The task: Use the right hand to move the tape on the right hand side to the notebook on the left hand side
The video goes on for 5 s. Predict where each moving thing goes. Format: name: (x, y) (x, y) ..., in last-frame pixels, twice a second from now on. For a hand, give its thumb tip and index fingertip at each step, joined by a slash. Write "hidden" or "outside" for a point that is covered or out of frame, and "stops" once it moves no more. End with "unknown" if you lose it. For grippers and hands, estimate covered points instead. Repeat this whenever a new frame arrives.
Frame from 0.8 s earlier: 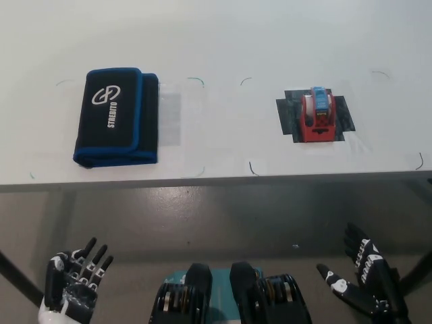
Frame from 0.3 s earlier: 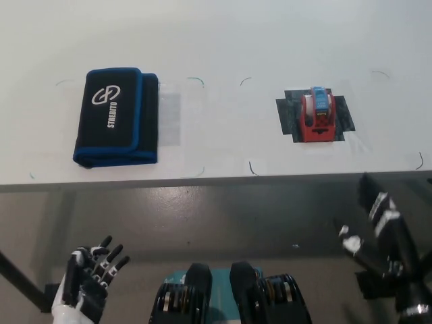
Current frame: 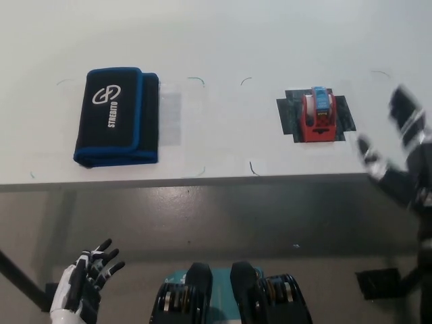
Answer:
red tape dispenser: (318, 115) (318, 115) (318, 115) (318, 115) (318, 115) (317, 115) (311, 114) (251, 121) (208, 131) (188, 139) (184, 141)
left robot hand: (89, 253)/(110, 240) (90, 254)/(110, 240) (87, 254)/(110, 241) (78, 256)/(106, 243) (71, 256)/(97, 241) (67, 254)/(95, 239) (68, 254)/(97, 238) (79, 250)/(109, 236) (87, 244)/(117, 230) (88, 245)/(117, 232) (81, 251)/(109, 235)
right robot hand: (360, 137)/(400, 86) (355, 67)/(396, 32) (338, 30)/(376, 0) (317, 50)/(348, 15) (313, 78)/(339, 47) (307, 109)/(329, 84) (301, 109)/(323, 84) (236, 112)/(257, 88) (189, 120)/(209, 95) (171, 127)/(188, 101) (206, 109)/(224, 79)

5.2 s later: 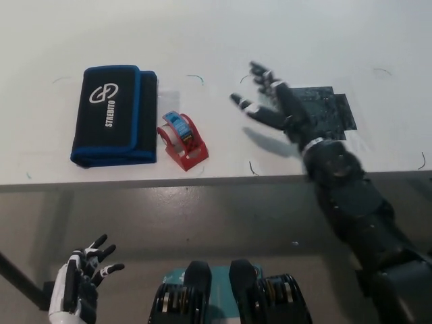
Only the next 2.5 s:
left robot hand: (78, 252)/(106, 236) (75, 252)/(104, 237) (73, 242)/(102, 227) (70, 236)/(100, 222) (71, 249)/(101, 235) (69, 252)/(100, 237)
right robot hand: (232, 95)/(251, 63) (278, 130)/(301, 88) (324, 210)/(349, 162) (345, 256)/(370, 205) (342, 263)/(368, 215) (339, 266)/(366, 219)

